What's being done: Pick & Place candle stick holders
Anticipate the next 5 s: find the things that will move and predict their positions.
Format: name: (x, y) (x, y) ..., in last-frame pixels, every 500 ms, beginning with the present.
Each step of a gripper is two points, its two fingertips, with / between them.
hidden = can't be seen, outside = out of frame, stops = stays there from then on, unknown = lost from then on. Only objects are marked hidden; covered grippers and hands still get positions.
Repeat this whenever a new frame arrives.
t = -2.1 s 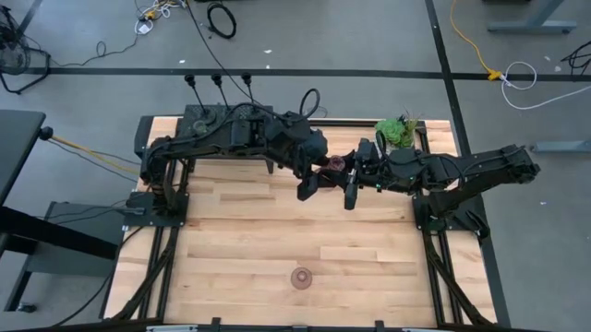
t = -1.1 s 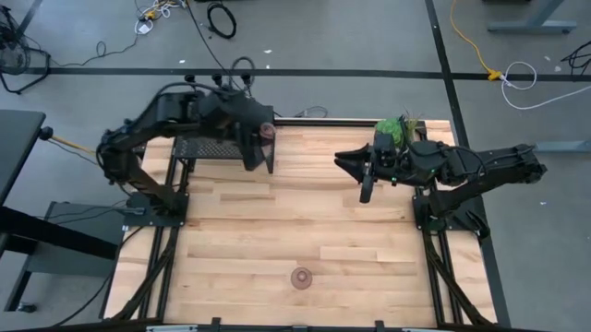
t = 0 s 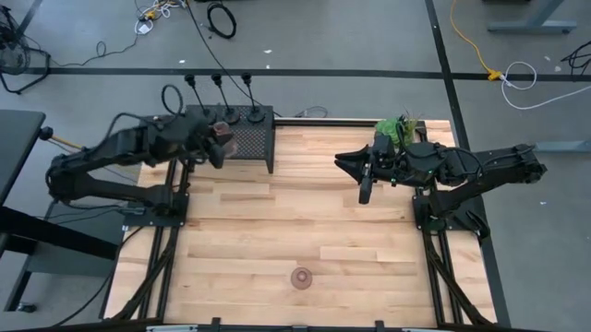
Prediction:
robot's left gripper: (227, 130)/(232, 135) (227, 132)/(234, 136) (226, 131)/(233, 134) (224, 129)/(231, 131) (223, 130)/(230, 133) (224, 126)/(231, 129) (223, 127)/(236, 131) (225, 120)/(238, 125) (241, 124)/(250, 133) (259, 196)/(257, 209) (266, 242)/(264, 258)
robot's right gripper: (334, 160)/(335, 157) (334, 160)/(335, 157) (334, 160)/(335, 157) (334, 161)/(335, 158) (334, 161)/(335, 158) (334, 161)/(335, 158) (335, 159)/(336, 156) (335, 158)/(336, 155) (334, 172)/(335, 169) (337, 196)/(337, 193) (335, 200)/(335, 197)

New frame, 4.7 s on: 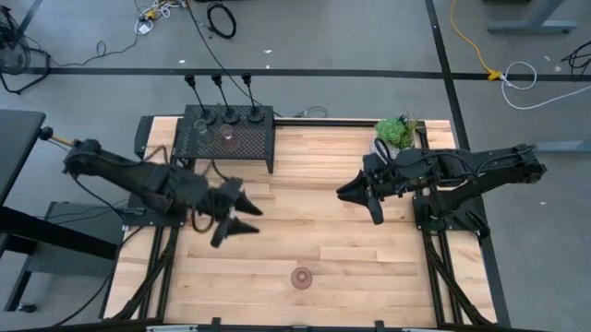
pink glass candlestick holder: (301, 278) (301, 278) (301, 278) (301, 278) (301, 278) (301, 278) (301, 278) (300, 275) (299, 273) (298, 263) (297, 241)
robot's left gripper: (263, 214)/(259, 229) (269, 245)/(269, 262) (272, 237)/(273, 253) (272, 237)/(273, 253) (272, 237)/(273, 253) (272, 237)/(273, 253) (271, 237)/(273, 253) (271, 237)/(273, 253) (271, 236)/(273, 252) (271, 236)/(273, 252) (273, 230)/(276, 246)
robot's right gripper: (337, 197)/(337, 194) (333, 213)/(333, 210) (333, 265)/(332, 261) (321, 285)/(322, 276) (315, 283)/(317, 267) (305, 286)/(307, 269) (299, 286)/(301, 269) (296, 280)/(298, 264) (296, 271)/(297, 265) (295, 266)/(297, 260) (296, 234)/(298, 228)

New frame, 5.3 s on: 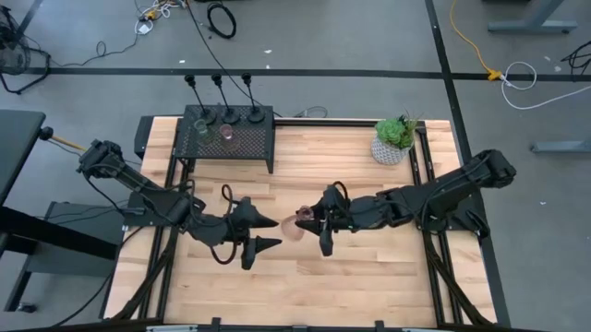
pink glass candlestick holder: (296, 224) (293, 224) (283, 229) (279, 223) (277, 216) (277, 209) (278, 207) (278, 201) (279, 179) (273, 153) (261, 138)
robot's left gripper: (278, 226)/(281, 242) (280, 222)/(283, 237) (283, 222)/(285, 237) (282, 218)/(285, 233) (280, 209)/(284, 225) (280, 204)/(286, 223) (282, 202)/(286, 217) (282, 202)/(286, 215) (254, 177)/(261, 199) (248, 179)/(252, 199) (248, 177)/(252, 198)
robot's right gripper: (295, 221)/(297, 215) (290, 221)/(292, 215) (275, 223)/(277, 217) (270, 223)/(272, 217) (269, 215)/(270, 209) (269, 209)/(270, 202) (270, 209)/(271, 202) (270, 206)/(272, 200) (270, 182)/(272, 177) (270, 140)/(273, 136) (258, 135)/(261, 132)

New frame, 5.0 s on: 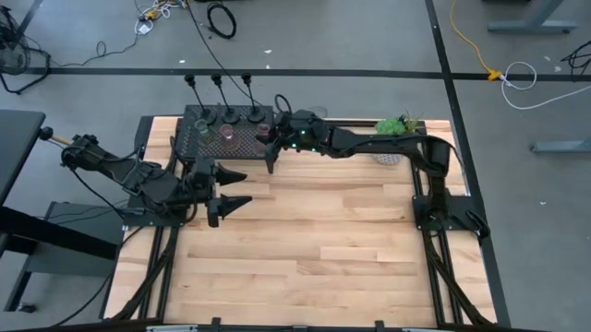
robot's right gripper: (258, 135)/(261, 132) (253, 131)/(257, 128) (253, 132)/(257, 129) (253, 130)/(257, 127) (252, 130)/(256, 126) (251, 126)/(255, 123) (249, 126)/(254, 121) (249, 124)/(255, 119) (249, 122)/(254, 117) (252, 114)/(258, 108) (260, 157)/(263, 148)

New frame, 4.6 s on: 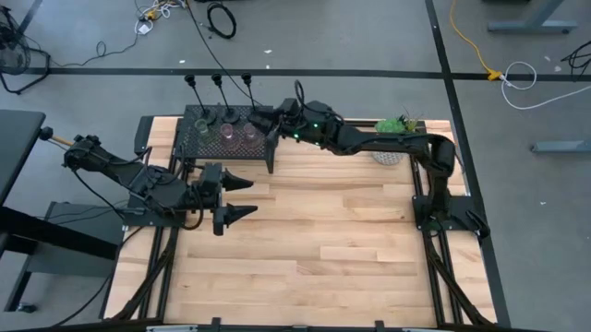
robot's left gripper: (255, 185)/(258, 207) (255, 185)/(258, 207) (255, 185)/(258, 207) (255, 185)/(257, 207) (236, 180)/(235, 198) (230, 167)/(236, 181) (231, 170)/(234, 183) (229, 167)/(230, 179) stops
robot's right gripper: (252, 119)/(257, 112) (262, 168)/(265, 158) (260, 211)/(259, 199) (261, 209)/(260, 197) (318, 190)/(314, 179) (351, 198)/(349, 188) (364, 206)/(363, 197) (375, 190)/(373, 181) stops

